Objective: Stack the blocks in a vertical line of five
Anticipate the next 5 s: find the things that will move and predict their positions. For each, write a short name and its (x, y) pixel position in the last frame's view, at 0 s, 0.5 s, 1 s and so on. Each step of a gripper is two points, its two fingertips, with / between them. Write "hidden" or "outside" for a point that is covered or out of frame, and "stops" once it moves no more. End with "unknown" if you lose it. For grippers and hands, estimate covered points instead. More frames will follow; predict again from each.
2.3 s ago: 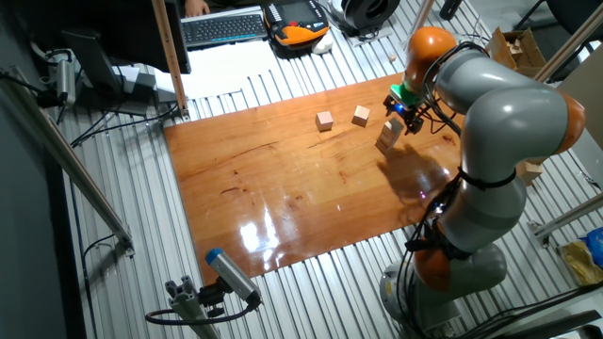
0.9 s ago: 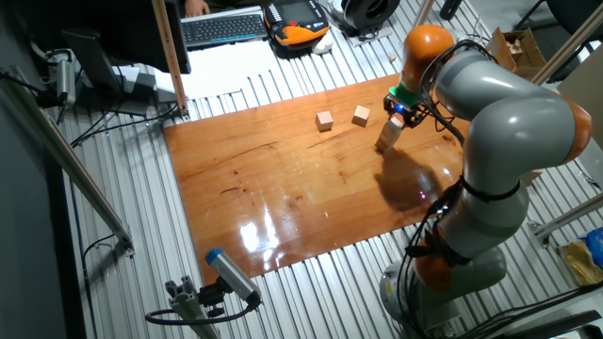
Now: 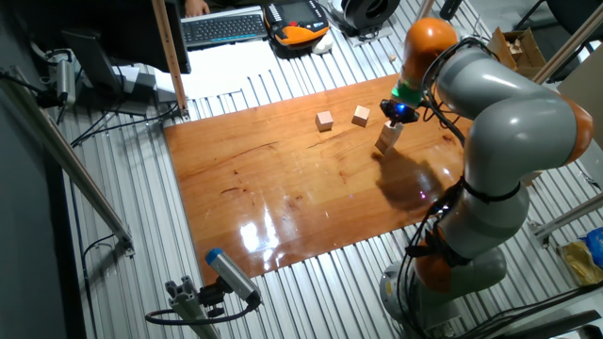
gripper: (390, 124)/(390, 124) (380, 122)/(380, 122) (371, 120)/(371, 120) (366, 120)/(366, 120) (363, 119)/(363, 119) stops

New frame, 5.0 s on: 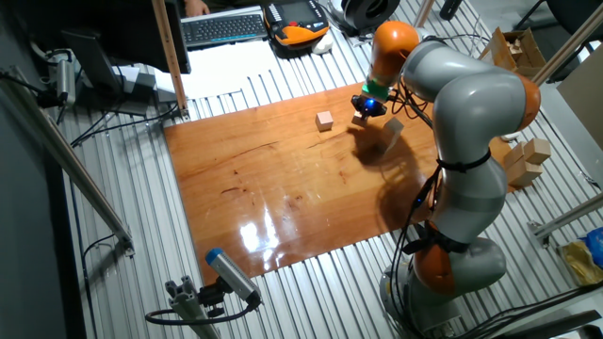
gripper: (361, 117)/(361, 117) (361, 117)/(361, 117) (361, 117)/(361, 117) (361, 117)/(361, 117) (361, 117)/(361, 117) (362, 112)/(362, 112) (361, 104)/(361, 104) (362, 104)/(362, 104) (357, 105)/(363, 107) (353, 103)/(367, 110) (353, 103)/(370, 111)

